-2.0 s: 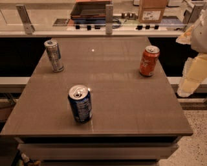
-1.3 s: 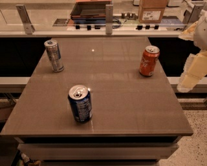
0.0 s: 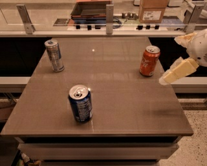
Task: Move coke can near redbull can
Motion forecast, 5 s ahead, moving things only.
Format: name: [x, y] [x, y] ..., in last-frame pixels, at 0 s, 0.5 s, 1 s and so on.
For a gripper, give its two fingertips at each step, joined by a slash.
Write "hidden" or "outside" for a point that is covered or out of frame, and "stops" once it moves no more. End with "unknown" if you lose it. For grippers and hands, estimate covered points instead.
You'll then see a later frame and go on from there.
robot gripper: [161, 82]/[176, 39] [159, 82]/[175, 44] [158, 78]/[174, 44] [156, 74]/[172, 43] [154, 72]/[168, 44] [152, 70]/[165, 45] [149, 69]/[162, 44] [146, 68]/[159, 44] [143, 65]/[153, 46] [142, 61]/[150, 48] [141, 60]/[149, 49]

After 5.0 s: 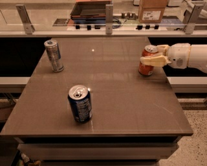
red coke can: [148, 60] [145, 57] [137, 50] [127, 46] [116, 44] [105, 44] [97, 47] [91, 49] [86, 51] [81, 54] [77, 56]
robot gripper: [141, 60]/[149, 49] [137, 57]/[146, 45] [129, 49]/[138, 38] [119, 44]/[129, 33] [107, 42]/[116, 31] [96, 43]/[105, 32] [87, 46]/[96, 35] [81, 48]/[89, 36] [76, 50]/[84, 38] [72, 53]/[79, 41] [68, 56]/[75, 44]

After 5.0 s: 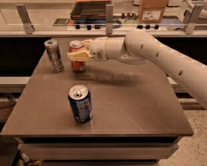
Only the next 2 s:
red coke can: [77, 56] [73, 58] [72, 59] [71, 60] [70, 60]
robot gripper: [68, 56]/[75, 44] [64, 58]/[71, 46] [62, 60]/[69, 48] [61, 60]/[68, 48] [60, 61]/[67, 48]

